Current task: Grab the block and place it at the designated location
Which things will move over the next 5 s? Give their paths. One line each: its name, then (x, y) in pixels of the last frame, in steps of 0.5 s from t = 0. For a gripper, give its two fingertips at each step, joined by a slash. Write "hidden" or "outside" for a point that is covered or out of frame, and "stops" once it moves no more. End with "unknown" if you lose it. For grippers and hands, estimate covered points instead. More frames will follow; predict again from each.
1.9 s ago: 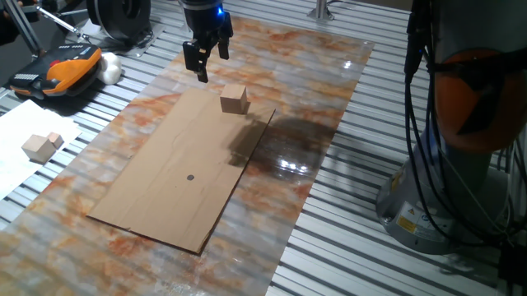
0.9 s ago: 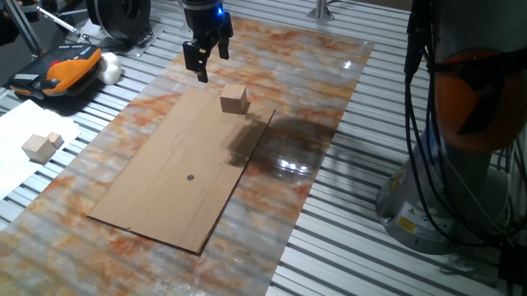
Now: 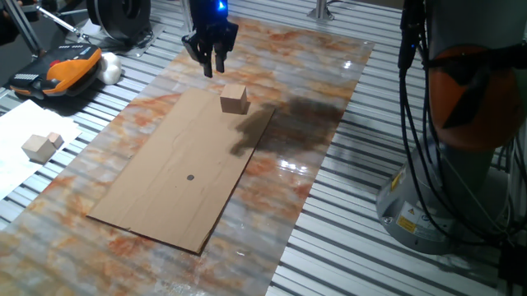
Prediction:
gripper: (208, 75)/(221, 70) (214, 71)/(215, 70) (218, 67)/(218, 67) (231, 67)/(231, 67) (246, 65)/(246, 65) (250, 60)/(250, 60) (250, 60)/(250, 60) (250, 60)/(250, 60) (241, 67)/(248, 63) (229, 77)/(242, 66) (224, 87)/(241, 70)

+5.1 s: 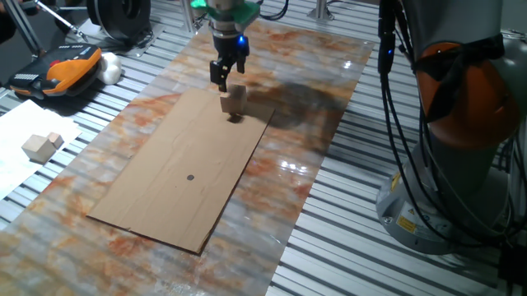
wooden cube block: (233, 99) (233, 99) (233, 99) (233, 99) (235, 90) (238, 82) (240, 85) (240, 85) (239, 85) (238, 85) (223, 86)
gripper: (223, 90)/(240, 73) (222, 97)/(239, 80) (222, 101)/(239, 84) (223, 103)/(239, 86) (226, 96)/(236, 83) (231, 83)/(242, 70) (229, 86)/(245, 75) (229, 86)/(245, 75) (228, 86)/(245, 75) (228, 86)/(245, 75) (212, 84)/(231, 76)

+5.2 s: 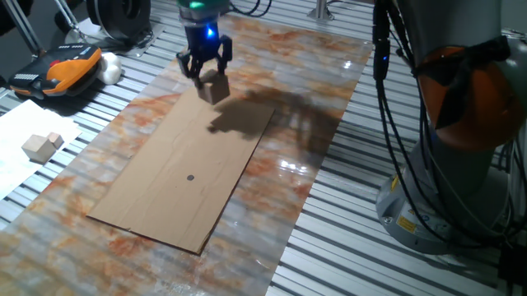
wooden cube block: (213, 87) (212, 106) (209, 123) (195, 136) (189, 146) (187, 152) (186, 158) (187, 164) (189, 167) stops
gripper: (201, 85)/(221, 76) (199, 105)/(221, 97) (195, 124)/(218, 116) (179, 136)/(203, 128) (174, 145)/(199, 137) (173, 151)/(198, 145) (171, 156)/(197, 152) (173, 160)/(198, 156) (171, 160)/(199, 157) (171, 155)/(200, 150) (175, 139)/(199, 134)

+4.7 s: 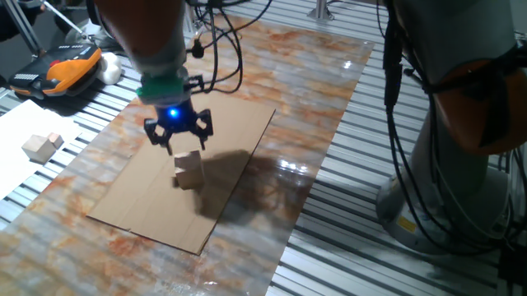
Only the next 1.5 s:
gripper: (172, 150)/(202, 145) (177, 130)/(196, 125) (192, 103)/(194, 102) (205, 85)/(205, 85)

